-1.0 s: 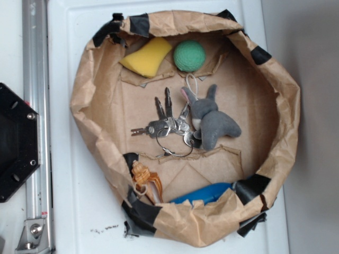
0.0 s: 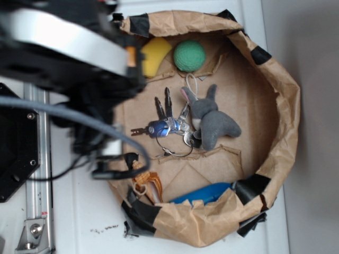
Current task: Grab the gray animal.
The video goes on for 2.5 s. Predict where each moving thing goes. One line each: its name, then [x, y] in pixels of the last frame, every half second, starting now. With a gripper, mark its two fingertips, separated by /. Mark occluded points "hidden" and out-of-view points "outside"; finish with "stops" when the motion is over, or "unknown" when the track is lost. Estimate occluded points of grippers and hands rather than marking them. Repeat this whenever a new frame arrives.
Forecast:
robot's right gripper: [113, 61]/[116, 132] [192, 82]/[179, 134] [211, 103]/[196, 148] [225, 89]/[213, 138] [232, 88]/[215, 139] [243, 110]/[214, 148]

